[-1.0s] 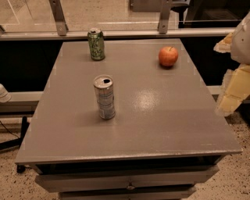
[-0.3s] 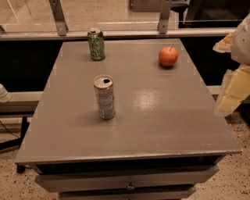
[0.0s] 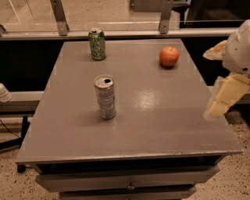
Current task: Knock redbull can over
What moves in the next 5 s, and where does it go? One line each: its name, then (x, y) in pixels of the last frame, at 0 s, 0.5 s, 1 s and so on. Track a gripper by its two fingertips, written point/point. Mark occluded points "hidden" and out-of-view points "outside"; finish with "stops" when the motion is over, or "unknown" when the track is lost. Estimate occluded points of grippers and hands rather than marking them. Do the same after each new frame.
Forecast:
silver and blue Red Bull can: (105, 97) (105, 97) (105, 97) (105, 97) (105, 97) (106, 96) (111, 91) (117, 85) (128, 79) (132, 88) (133, 95)
white gripper with yellow fingers: (204, 55)/(207, 118) (177, 64)/(178, 119) (152, 70)/(149, 119) (129, 72)/(124, 123) (112, 75)/(103, 125) (103, 77)/(93, 120) (109, 74)/(101, 108) (114, 72)/(108, 96) (123, 66)/(120, 87) (124, 77)/(123, 98) (124, 86)/(124, 107)

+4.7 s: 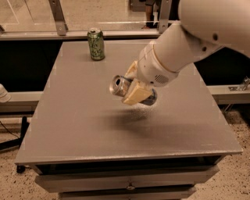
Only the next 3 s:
silver and blue Red Bull can: (133, 91) (132, 98) (132, 104) (131, 111) (131, 114) stops
white gripper with yellow fingers: (124, 81)/(123, 102) (124, 89)/(124, 109) (124, 96)/(124, 117) (123, 103)/(124, 124) (121, 93)/(128, 133) (127, 80)/(136, 137) (148, 73)/(151, 126)

